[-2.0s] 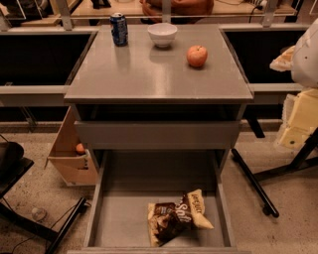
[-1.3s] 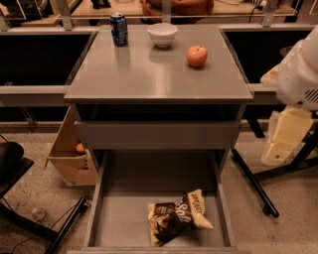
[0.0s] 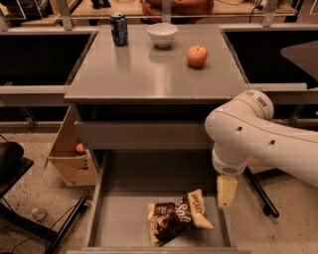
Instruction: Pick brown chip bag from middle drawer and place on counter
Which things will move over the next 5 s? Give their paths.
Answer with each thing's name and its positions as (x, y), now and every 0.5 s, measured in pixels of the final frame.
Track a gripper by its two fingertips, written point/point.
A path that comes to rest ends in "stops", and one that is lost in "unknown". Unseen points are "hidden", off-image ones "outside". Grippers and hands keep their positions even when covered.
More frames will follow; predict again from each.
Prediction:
brown chip bag: (177, 217) (177, 217) (177, 217) (178, 218) (178, 218) (178, 219) (177, 219) (169, 205) (161, 191) (152, 156) (144, 120)
robot gripper: (224, 207)/(221, 195) (210, 226)/(207, 214) (195, 239)/(193, 225) (182, 244)/(182, 230) (174, 240)/(176, 228) (173, 234)/(175, 226) (172, 229)/(174, 225) (164, 211)/(165, 207) (156, 194)/(157, 190) (144, 162)/(145, 157) (133, 127)/(133, 122)

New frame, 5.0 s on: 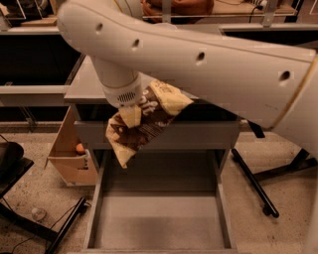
brown chip bag: (144, 120) (140, 87) (136, 61) (131, 52) (124, 31) (118, 28) (118, 27) (123, 39) (133, 65) stops
robot gripper: (133, 127)/(133, 122) (126, 93)/(126, 88) (121, 66)/(121, 62) (118, 56)/(119, 52) (116, 35)/(117, 31) (112, 30)/(114, 27) (111, 29)/(113, 26) (115, 37)/(115, 36) (123, 49)/(118, 54) (130, 44)/(124, 48) (153, 23)/(147, 28)

